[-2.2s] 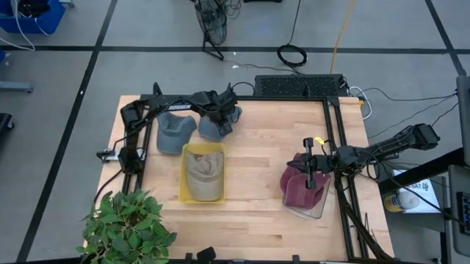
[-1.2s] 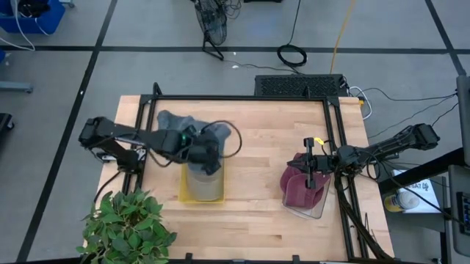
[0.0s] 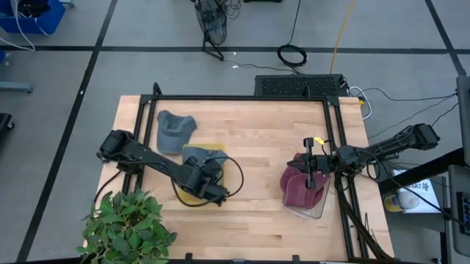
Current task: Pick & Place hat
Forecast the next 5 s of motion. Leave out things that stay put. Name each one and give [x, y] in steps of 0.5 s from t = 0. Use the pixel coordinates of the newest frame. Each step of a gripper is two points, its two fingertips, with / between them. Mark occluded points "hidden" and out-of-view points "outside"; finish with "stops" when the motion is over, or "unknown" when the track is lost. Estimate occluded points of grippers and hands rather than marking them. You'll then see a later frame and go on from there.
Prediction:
robot's left gripper: [210, 173]/[210, 173] [212, 175]/[213, 176] [210, 177]/[210, 177] [210, 177]/[211, 179] [209, 175]/[213, 181] [207, 172]/[211, 179] [198, 133]/[202, 139] [200, 125]/[200, 125] [197, 127]/[199, 129] [179, 125]/[187, 131] [175, 126]/[186, 134]

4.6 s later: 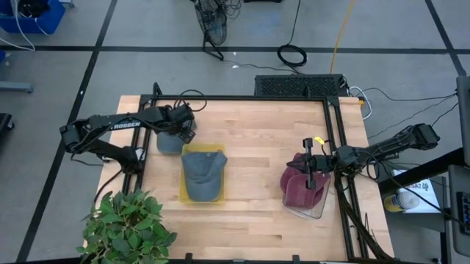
blue-gray baseball cap: [175, 132] [175, 132] [174, 133] [181, 135] [190, 137] [199, 140] [198, 159] [199, 170] [202, 172] [205, 173] [209, 174]
robot's left gripper: [177, 124]/[187, 131] [176, 127]/[186, 136] [181, 131]/[187, 136] [184, 129]/[184, 129] [198, 119]/[198, 120] [210, 133]/[211, 134] [209, 162]/[210, 163] [211, 171]/[211, 171] [219, 176]/[219, 176] stops

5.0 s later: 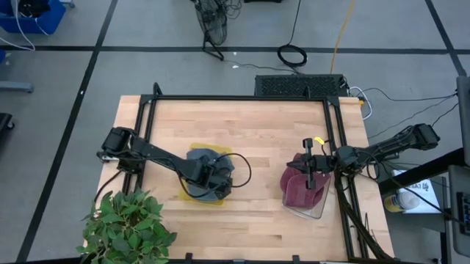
robot's left gripper: [217, 176]/[217, 177] [215, 171]/[216, 173] [212, 172]/[216, 180] [212, 161]/[215, 170] [207, 133]/[207, 133] [191, 140]/[191, 140] [177, 136]/[177, 136] [185, 137]/[185, 137] [188, 141]/[188, 141] [188, 148]/[188, 148] [188, 148]/[188, 149]
robot's right gripper: [286, 163]/[286, 163] [286, 163]/[286, 163] [286, 163]/[286, 163] [287, 163]/[287, 163] [287, 163]/[287, 163] [288, 160]/[288, 160] [300, 155]/[300, 155] stops

